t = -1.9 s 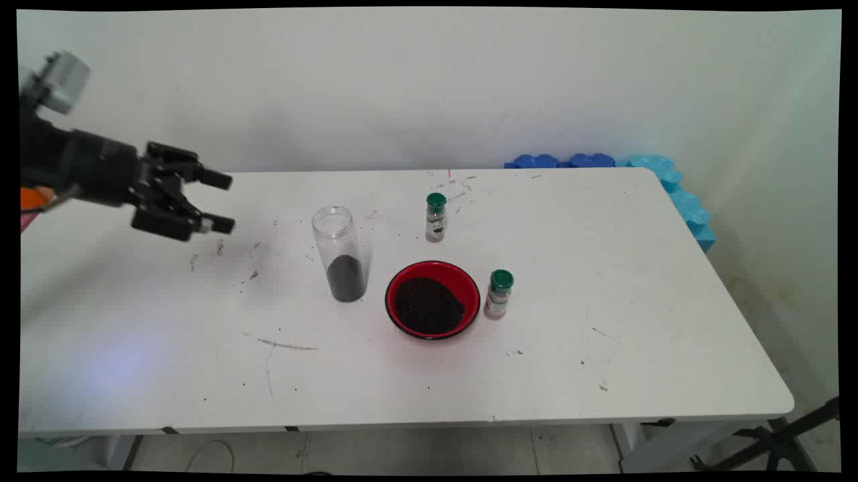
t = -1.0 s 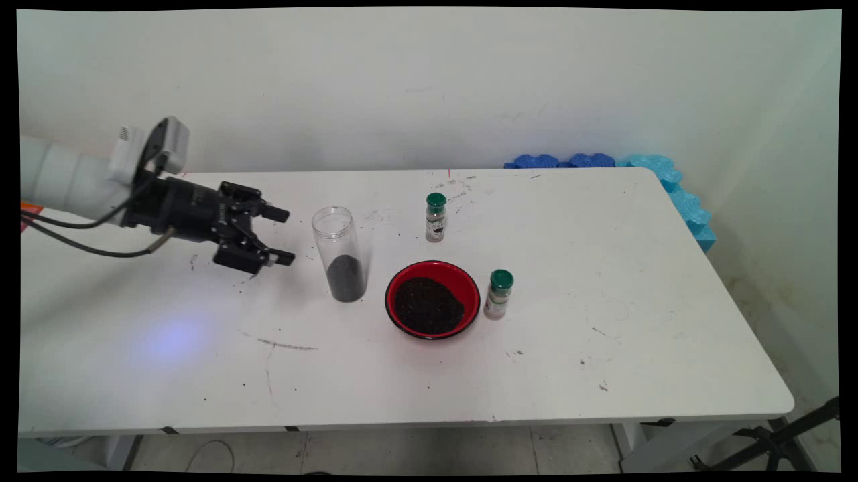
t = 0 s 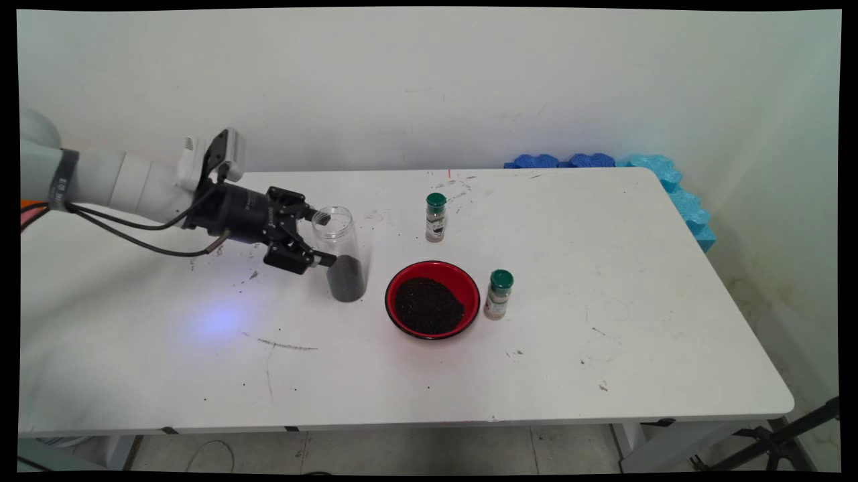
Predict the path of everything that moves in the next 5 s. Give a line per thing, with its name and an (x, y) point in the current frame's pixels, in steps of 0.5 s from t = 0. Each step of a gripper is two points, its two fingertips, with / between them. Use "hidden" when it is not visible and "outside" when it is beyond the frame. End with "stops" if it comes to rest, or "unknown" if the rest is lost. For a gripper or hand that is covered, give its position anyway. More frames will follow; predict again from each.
clear jar with black seeds: (339, 254) (339, 256) (331, 255) (310, 252) (308, 256) (329, 266) (356, 278) (381, 287) (400, 296) (419, 304) (434, 309)
black two-finger gripper: (335, 261)/(330, 220) (341, 259)/(337, 225) (335, 255)/(334, 225) (312, 252)/(312, 218) (310, 252)/(312, 219) (333, 258)/(337, 229) (364, 265)/(364, 240) (393, 262)/(387, 248) (414, 262)/(400, 258) (429, 260)/(403, 271) (441, 258)/(406, 282)

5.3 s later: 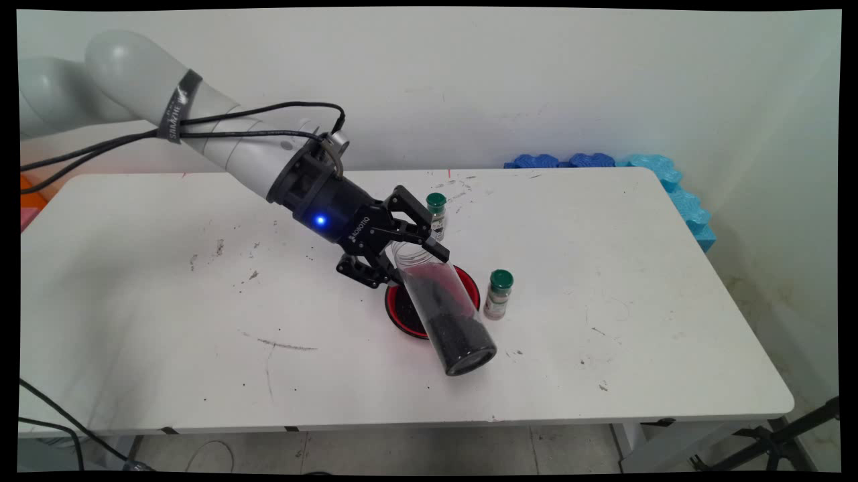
clear jar with black seeds: (441, 309) (452, 303) (458, 298) (464, 293) (467, 290) (473, 287) (481, 282) (488, 276) (489, 273) (480, 282) (471, 290)
black two-finger gripper: (446, 257)/(409, 287) (453, 255)/(415, 293) (456, 253)/(420, 293) (459, 252)/(424, 292) (461, 252)/(427, 292) (465, 251)/(432, 292) (470, 247)/(440, 290) (476, 242)/(448, 288) (477, 240)/(450, 287) (471, 247)/(441, 291) (468, 252)/(435, 291)

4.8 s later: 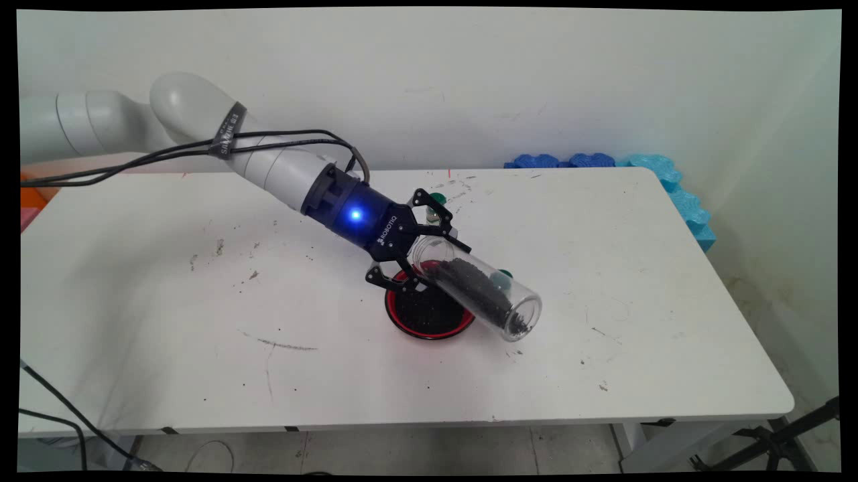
clear jar with black seeds: (475, 287) (466, 294) (459, 293) (453, 276) (451, 249) (456, 198) (451, 162) (433, 136) (416, 121) (409, 105) (390, 117)
black two-finger gripper: (469, 250)/(437, 292) (467, 255)/(431, 289) (462, 253)/(428, 279) (461, 239)/(430, 255) (462, 214)/(434, 220) (466, 166)/(440, 167) (459, 137)/(441, 130) (439, 121)/(435, 102) (421, 115)/(424, 85) (413, 101)/(416, 69) (394, 114)/(396, 83)

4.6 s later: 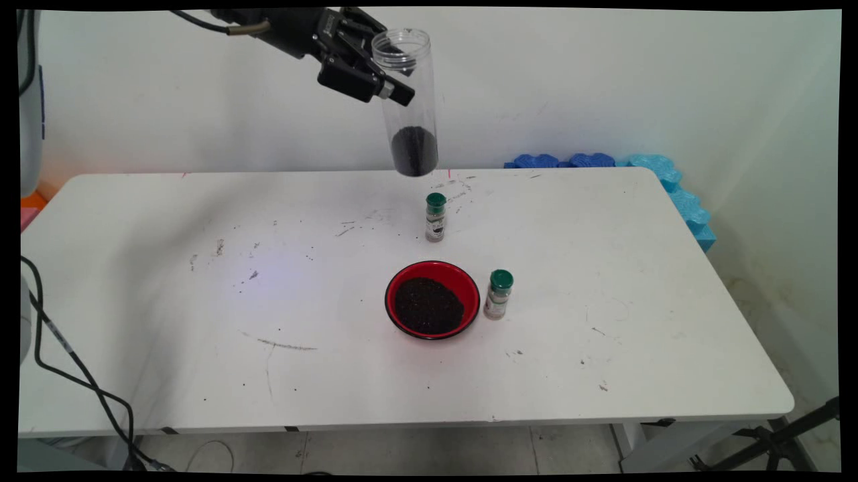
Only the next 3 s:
clear jar with black seeds: (408, 102) (385, 121) (365, 142) (360, 176) (358, 206) (363, 221) (367, 228)
black two-finger gripper: (412, 98)/(414, 66) (389, 119)/(391, 87) (369, 141)/(371, 110) (365, 174)/(365, 146) (364, 203)/(362, 176) (370, 218)/(367, 193) (374, 226)/(369, 199)

